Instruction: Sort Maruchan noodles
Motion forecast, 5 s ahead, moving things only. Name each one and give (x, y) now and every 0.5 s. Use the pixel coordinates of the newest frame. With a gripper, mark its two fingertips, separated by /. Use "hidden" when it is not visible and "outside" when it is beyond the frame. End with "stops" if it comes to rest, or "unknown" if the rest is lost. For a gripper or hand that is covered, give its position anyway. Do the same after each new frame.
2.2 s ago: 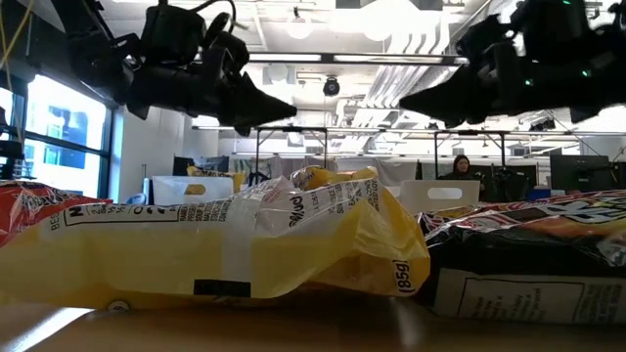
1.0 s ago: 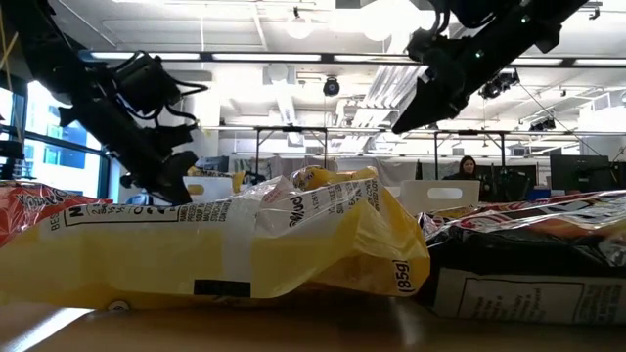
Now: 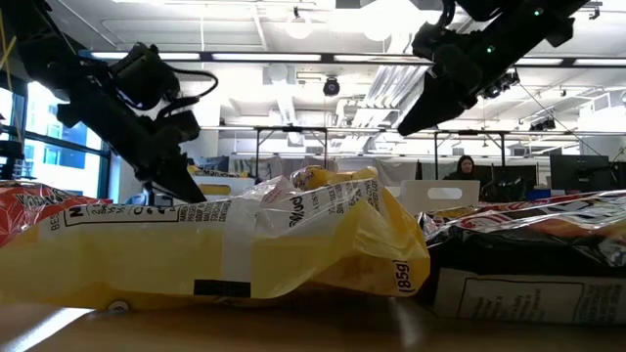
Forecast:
white plastic bin: (213, 202) (214, 202) (205, 202) (200, 202) stops
robot's left gripper: (206, 204)/(206, 204) (187, 209)/(187, 209) (173, 213)/(174, 213) (170, 226)/(170, 226) (226, 173)/(226, 173) (238, 143)/(238, 143) (246, 157)/(246, 157) stops
robot's right gripper: (399, 131)/(400, 133) (399, 130)/(401, 132) (399, 130)/(401, 132) (399, 130)/(401, 132) (414, 124)/(415, 125) (518, 131)/(520, 143) outside outside outside outside outside

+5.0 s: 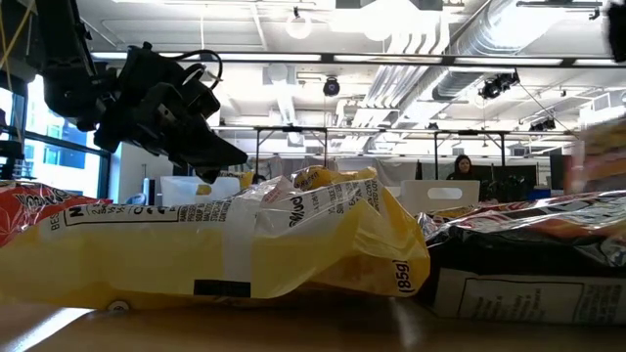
red noodle packet: (614, 164) (553, 221) (553, 221) (553, 221) (526, 213) (490, 196) (465, 200) (470, 217) (473, 219) (457, 210) (430, 193)
yellow noodle packet: (205, 248) (205, 248) (205, 248) (205, 248) (205, 248) (205, 248) (205, 248) (205, 248) (205, 248) (209, 251) (216, 258)
black Maruchan packet with red logo: (538, 262) (538, 262) (538, 262) (538, 262) (538, 262) (538, 262) (538, 262) (538, 262) (541, 267) (547, 276) (549, 277)
robot's left gripper: (246, 159)/(246, 159) (246, 159)/(246, 159) (246, 160)/(246, 160) (244, 158)/(244, 158) (252, 148)/(252, 148) (282, 124)/(276, 110) (321, 98)/(316, 76) (321, 122)/(316, 103) (324, 139)/(318, 121) (319, 172)/(315, 147) (319, 194)/(314, 162)
robot's right gripper: outside (482, 64)/(482, 65) (579, 157)/(585, 171) (583, 213)/(601, 231) (527, 207)/(531, 216) (477, 156)/(477, 156) (441, 156)/(441, 156) (438, 181)/(438, 187) (432, 215)/(427, 233) (408, 213)/(407, 214) (373, 175)/(373, 175)

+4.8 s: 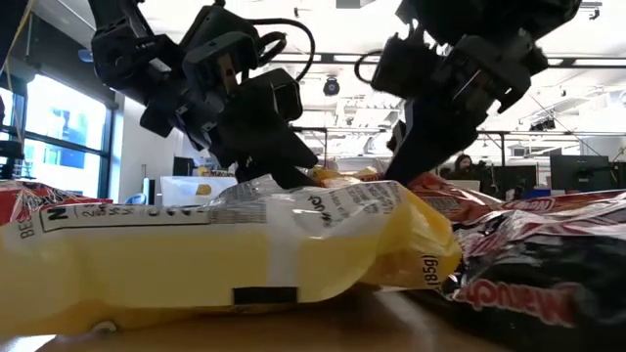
red noodle packet: (430, 203) (428, 177) (428, 206) (428, 217) (428, 217) (418, 202) (407, 183) (393, 176) (386, 172) (383, 168) (359, 156)
robot's left gripper: (318, 192)/(315, 165) (318, 202)/(316, 171) (324, 197)/(324, 168) (331, 208)/(333, 191) (328, 213)/(324, 199) (341, 189)/(340, 189) (348, 142)/(348, 142) (349, 140)/(349, 140) (348, 126)/(348, 126) (349, 123)/(349, 123) (339, 107)/(338, 108)
robot's right gripper: (383, 187)/(382, 187) (360, 154)/(360, 154) (359, 146)/(359, 146) (369, 162)/(368, 164) (373, 164)/(369, 172) (398, 156)/(395, 178) (413, 127)/(406, 176) (415, 148)/(404, 180) (403, 140)/(388, 180) (407, 138)/(391, 178) (384, 161)/(381, 170)

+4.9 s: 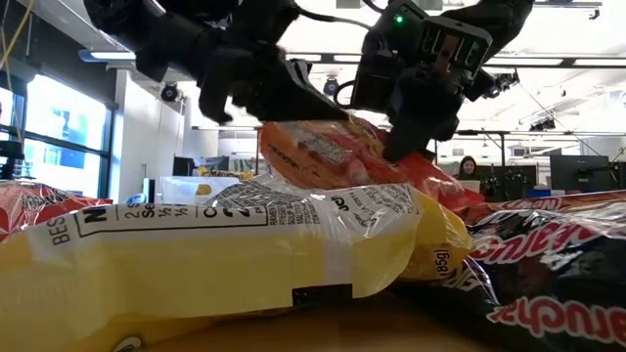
red noodle packet: (368, 162) (325, 131) (315, 109) (341, 122) (345, 150) (343, 159) (341, 169) (339, 175) (338, 173) (339, 159) (342, 167)
robot's left gripper: (346, 116)/(346, 117) (285, 70)/(282, 68) (243, 71)/(243, 70) (242, 82)/(242, 81) (241, 85)/(241, 84) (241, 89)/(241, 89) (240, 92)/(240, 92) stops
robot's right gripper: (388, 160)/(383, 175) (359, 137)/(359, 138) (311, 64)/(311, 64) (357, 115)/(357, 115) (348, 144)/(348, 144) (348, 145)/(348, 146) (326, 154)/(349, 165) (330, 174)/(345, 181) (332, 175)/(333, 175) (337, 155)/(337, 155) (343, 157)/(343, 157)

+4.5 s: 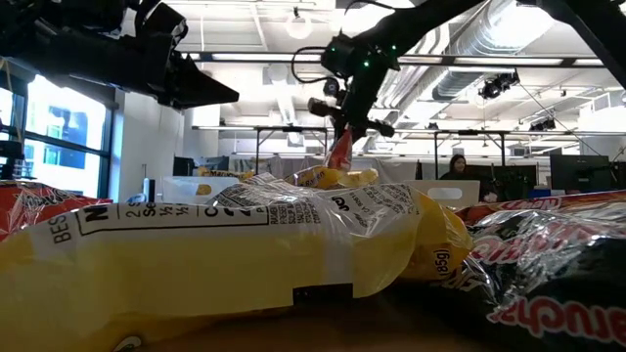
red noodle packet: (339, 159) (342, 167) (345, 174) (349, 180) (353, 184) stops
robot's left gripper: (239, 97)/(239, 96) (239, 97)/(239, 96) (239, 97)/(239, 97) (239, 98)/(239, 97) (239, 98)/(239, 98) (239, 99)/(239, 99) (236, 106)/(236, 106) (233, 108)/(232, 108) (217, 115)/(217, 115) (208, 137)/(208, 136) (219, 133)/(218, 133)
robot's right gripper: (337, 155)/(337, 155) (343, 157)/(343, 157) (341, 175)/(342, 175) (336, 176)/(344, 176) (336, 176)/(351, 177) (346, 131)/(358, 130) (336, 106)/(337, 106) (326, 118)/(326, 118) (369, 76)/(369, 76) (370, 69)/(370, 69) (369, 84)/(369, 84)

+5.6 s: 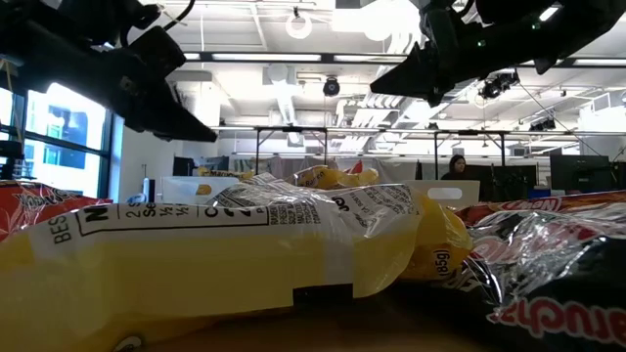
black noodle packet with white label: hidden hidden hidden hidden (316, 195) (301, 165) (296, 156) (305, 163) (302, 161) (300, 157) (305, 161)
robot's left gripper: (215, 139)/(214, 137) (208, 147)/(203, 144) (267, 169)/(260, 178) (282, 214)/(275, 230) (283, 191)/(283, 192) (274, 126)/(274, 126) (278, 118)/(278, 118) (299, 121)/(299, 121) (299, 126)/(299, 126) (303, 120)/(303, 120) (305, 117)/(305, 117)
robot's right gripper: (370, 88)/(370, 88) (362, 121)/(362, 122) (362, 121)/(364, 127) (362, 120)/(364, 126) (362, 119)/(364, 127) (360, 113)/(362, 121) (345, 75)/(362, 102) (326, 71)/(355, 120) (305, 124)/(339, 174) (297, 126)/(326, 171) (303, 146)/(335, 188)

